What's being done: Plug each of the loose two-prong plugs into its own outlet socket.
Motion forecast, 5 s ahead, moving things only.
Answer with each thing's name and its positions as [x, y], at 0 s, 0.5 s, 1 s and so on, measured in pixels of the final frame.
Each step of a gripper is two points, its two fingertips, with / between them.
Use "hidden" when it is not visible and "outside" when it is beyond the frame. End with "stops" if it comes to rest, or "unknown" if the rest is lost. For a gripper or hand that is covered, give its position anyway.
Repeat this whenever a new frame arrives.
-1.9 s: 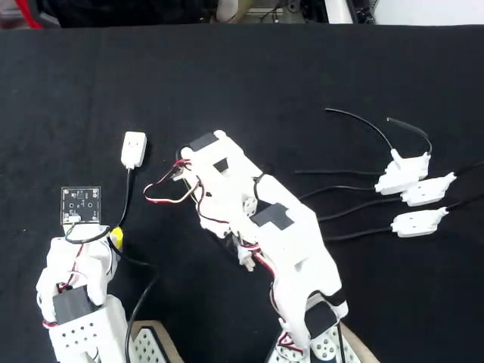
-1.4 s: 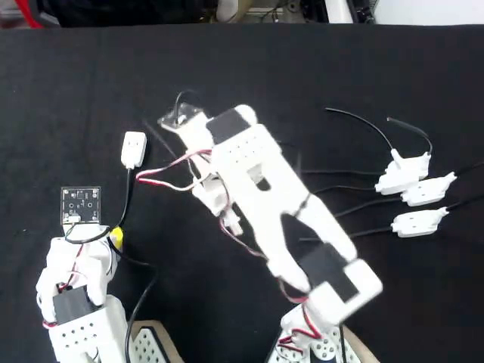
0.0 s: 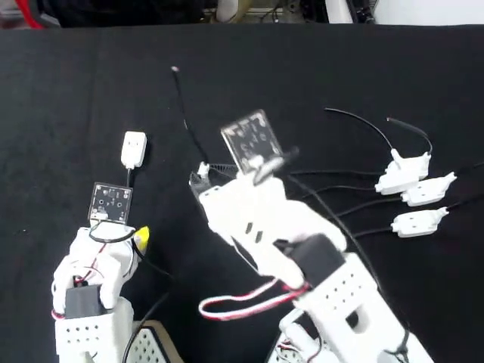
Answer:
white plug with black cord: [203, 173] [201, 174] [204, 166] [187, 195] [180, 196] [174, 196] [168, 197] [164, 199] [163, 199] [163, 199] [194, 200]
left gripper: [147, 227]/[140, 226] [149, 223]/[142, 223] [208, 228]/[201, 226] [203, 202]/[166, 193] [190, 203]/[159, 191] [177, 203]/[151, 188] [163, 204]/[144, 186] [162, 205]/[145, 188] [162, 207]/[148, 191] [163, 207]/[150, 192] [172, 201]/[135, 197]
right gripper: [192, 174]/[209, 165] [194, 171]/[213, 164] [200, 160]/[221, 157] [182, 194]/[205, 186] [176, 195]/[195, 187] [169, 197]/[185, 189] [163, 198]/[175, 190] [159, 200]/[172, 191] [157, 200]/[171, 192] [158, 199]/[171, 191] [188, 204]/[202, 194]

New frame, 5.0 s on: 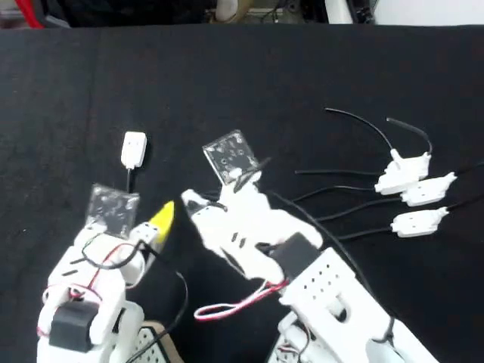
white plug with black cord: [194, 200] [225, 219] [216, 225] [208, 233] [207, 238] [213, 237] [236, 219] [260, 208] [264, 208] [264, 206] [267, 203]
left gripper: [172, 201]/[135, 197] [114, 204]/[88, 206] [109, 224]/[93, 223] [106, 235]/[97, 234] [107, 235]/[98, 234] [107, 235]/[98, 234] [110, 212]/[88, 214] [142, 178]/[105, 177] [160, 155]/[120, 153] [156, 145]/[119, 145] [148, 147]/[121, 146]
right gripper: [188, 204]/[202, 194] [219, 224]/[231, 214] [211, 230]/[222, 220] [202, 238]/[214, 228] [201, 244]/[213, 233] [207, 243]/[219, 232] [230, 224]/[243, 214] [253, 213]/[266, 203] [257, 213]/[271, 203] [257, 211]/[271, 201] [260, 207]/[273, 197]

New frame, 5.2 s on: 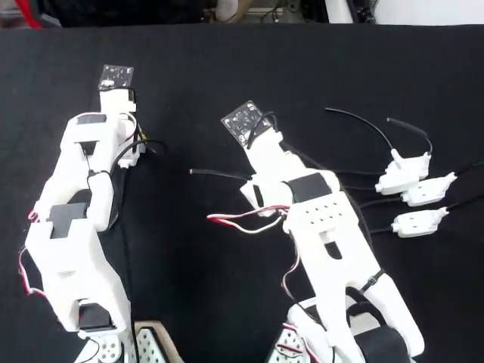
white outlet socket with black cord: [132, 152] [155, 196] [159, 239] [161, 256] [160, 244] [158, 241] [160, 245] [162, 245] [163, 242] [165, 235] [164, 235]
left gripper: [144, 148]/[121, 147] [169, 197]/[148, 186] [181, 240]/[158, 227] [191, 248]/[167, 237] [185, 240]/[161, 229] [176, 241]/[156, 228] [176, 246]/[157, 232] [178, 247]/[159, 232] [178, 244]/[159, 228] [181, 240]/[160, 225] [181, 238]/[160, 224]

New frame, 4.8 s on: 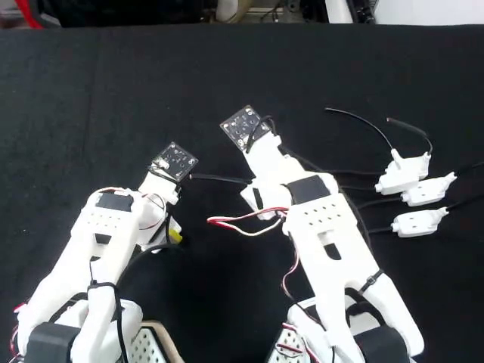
white outlet socket with black cord: [165, 235] [163, 234] [160, 232] [160, 232] [160, 242] [158, 243] [154, 231] [151, 220] [148, 219] [146, 225] [144, 231]
left gripper: [181, 240]/[160, 225] [181, 236]/[160, 223] [175, 226]/[151, 216] [170, 220]/[149, 213] [187, 249]/[166, 238] [190, 258]/[170, 244] [175, 238]/[157, 226] [161, 218]/[143, 208] [152, 219]/[136, 206] [148, 233]/[134, 215] [144, 247]/[132, 224]

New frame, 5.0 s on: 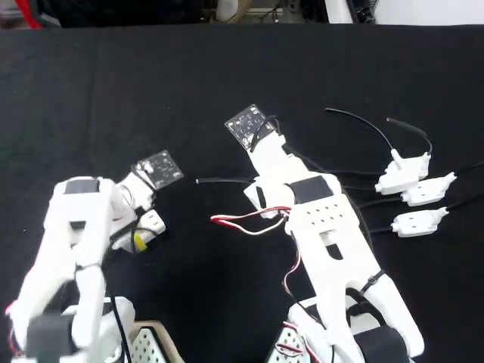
white plug with black cord: [271, 201] [271, 201] [271, 201] [293, 192] [306, 190] [306, 190] [272, 204] [250, 217] [250, 216] [241, 209] [236, 204]
white outlet socket with black cord: [144, 231] [159, 215] [174, 201] [199, 203] [229, 220] stops
left gripper: [144, 247]/[132, 224] [162, 227]/[150, 207] [179, 210]/[167, 192] [204, 212]/[194, 192] [233, 231]/[225, 210] [223, 226]/[216, 204] [166, 222]/[145, 209] [146, 239]/[129, 232] [137, 235]/[123, 231] [137, 240]/[123, 235] [138, 243]/[124, 237]
right gripper: [265, 206]/[278, 196] [265, 206]/[278, 196] [265, 206]/[278, 196] [286, 196]/[301, 188] [299, 193]/[314, 186] [299, 193]/[314, 186] [265, 209]/[279, 199] [244, 222]/[257, 212] [243, 221]/[256, 212] [233, 213]/[248, 205] [228, 208]/[243, 200]

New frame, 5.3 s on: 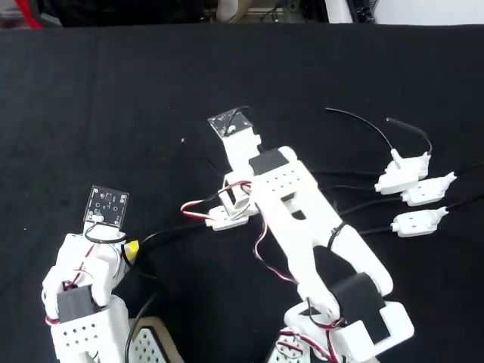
white plug with black cord: [237, 204] [236, 205] [235, 205] [234, 206] [233, 206] [233, 207] [238, 210] [267, 209] [300, 208] [344, 210] [393, 213]
white outlet socket with black cord: [228, 216] [228, 216] [227, 216] [227, 216] [227, 216] [227, 217] [231, 221] [257, 222] [289, 222] [331, 223] [380, 225]
right gripper: [229, 208]/[244, 200] [228, 209]/[243, 201] [227, 209]/[243, 202] [227, 209]/[242, 202] [226, 209]/[241, 202] [225, 211]/[240, 203] [231, 213]/[246, 206] [259, 213]/[274, 206] [293, 212]/[308, 205] [336, 213]/[351, 207] [385, 216]/[402, 211]

